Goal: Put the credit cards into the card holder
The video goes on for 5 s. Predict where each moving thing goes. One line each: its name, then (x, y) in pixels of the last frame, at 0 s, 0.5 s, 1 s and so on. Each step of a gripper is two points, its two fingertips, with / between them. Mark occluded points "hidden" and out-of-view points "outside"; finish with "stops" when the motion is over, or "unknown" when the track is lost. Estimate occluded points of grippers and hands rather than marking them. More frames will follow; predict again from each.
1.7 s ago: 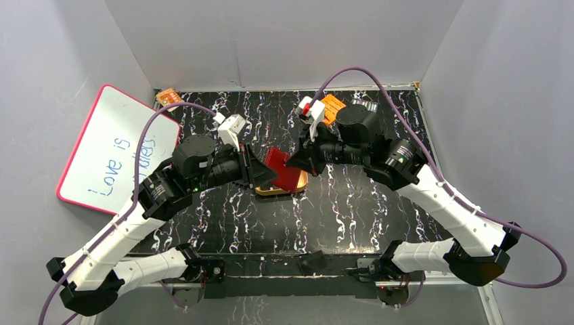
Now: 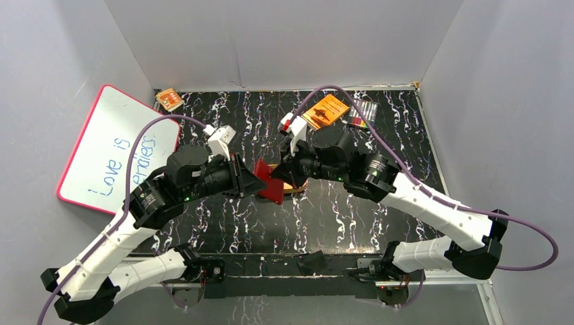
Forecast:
red card holder: (269, 182) (264, 184) (259, 186) (257, 187) (258, 176) (261, 180) (264, 184) (267, 182) (267, 183) stops
robot's left gripper: (265, 184)/(268, 184) (260, 185)/(263, 185) (256, 188)/(259, 188) (253, 190)/(256, 190) (253, 178)/(255, 179) (252, 188)/(254, 190) (260, 185)/(261, 186) stops
robot's right gripper: (269, 175)/(269, 175) (262, 177)/(262, 177) (255, 181)/(255, 181) (255, 182)/(255, 182) (253, 206)/(261, 194) (285, 192)/(296, 173) (267, 186)/(277, 171) (277, 175)/(286, 164) (273, 180)/(283, 166) (275, 170)/(275, 170) (276, 175)/(276, 175)

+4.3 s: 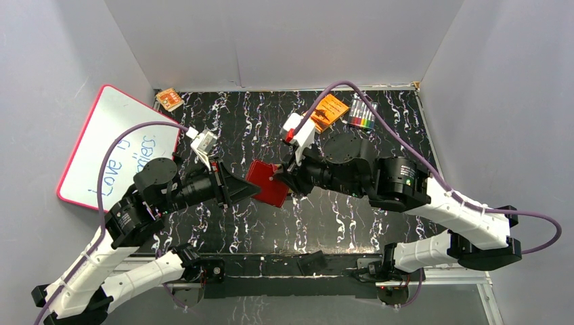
red card holder: (268, 184) (269, 185) (271, 184) (271, 184) (270, 185) (271, 184) (268, 181) (272, 210) (272, 219) (269, 219) (265, 221)
robot's left gripper: (260, 186)/(262, 188) (260, 188)/(261, 189) (262, 186)/(264, 187) (262, 187)/(264, 188) (263, 188)/(265, 189) (265, 187)/(267, 187) (261, 184)/(263, 185) (268, 220)/(271, 220) (265, 218)/(268, 218) (255, 222)/(262, 219) (230, 217)/(251, 208)
robot's right gripper: (274, 174)/(277, 169) (276, 171)/(276, 171) (274, 179)/(274, 179) (273, 179)/(273, 179) (270, 181)/(270, 181) (270, 181)/(270, 181) (264, 201)/(272, 181) (284, 175)/(304, 155) (276, 186)/(296, 169) (279, 187)/(299, 171) (280, 186)/(302, 172)

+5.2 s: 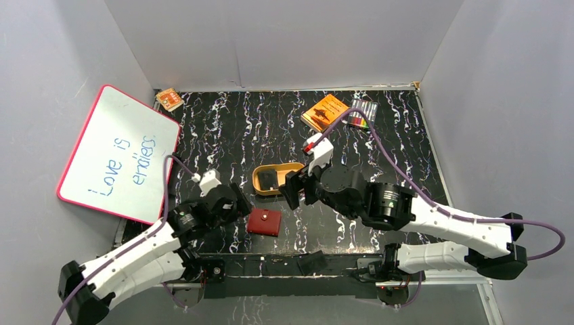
robot's left gripper: (229, 215)/(250, 205) (228, 177)/(254, 163) (218, 161)/(246, 151) (188, 124)/(220, 116) (219, 91)/(255, 89) (186, 78)/(222, 72) (180, 69)/(217, 62) (190, 69)/(228, 64) (200, 83)/(237, 77) (199, 84)/(236, 78) (197, 88)/(234, 81)
robot's right gripper: (279, 187)/(302, 172) (277, 157)/(303, 151) (359, 98)/(386, 107) (373, 108)/(404, 113) (291, 74)/(327, 67) (306, 73)/(347, 69) (353, 66)/(394, 66) (284, 75)/(324, 64) (310, 68)/(352, 64) (365, 64)/(405, 68) (338, 78)/(379, 75)

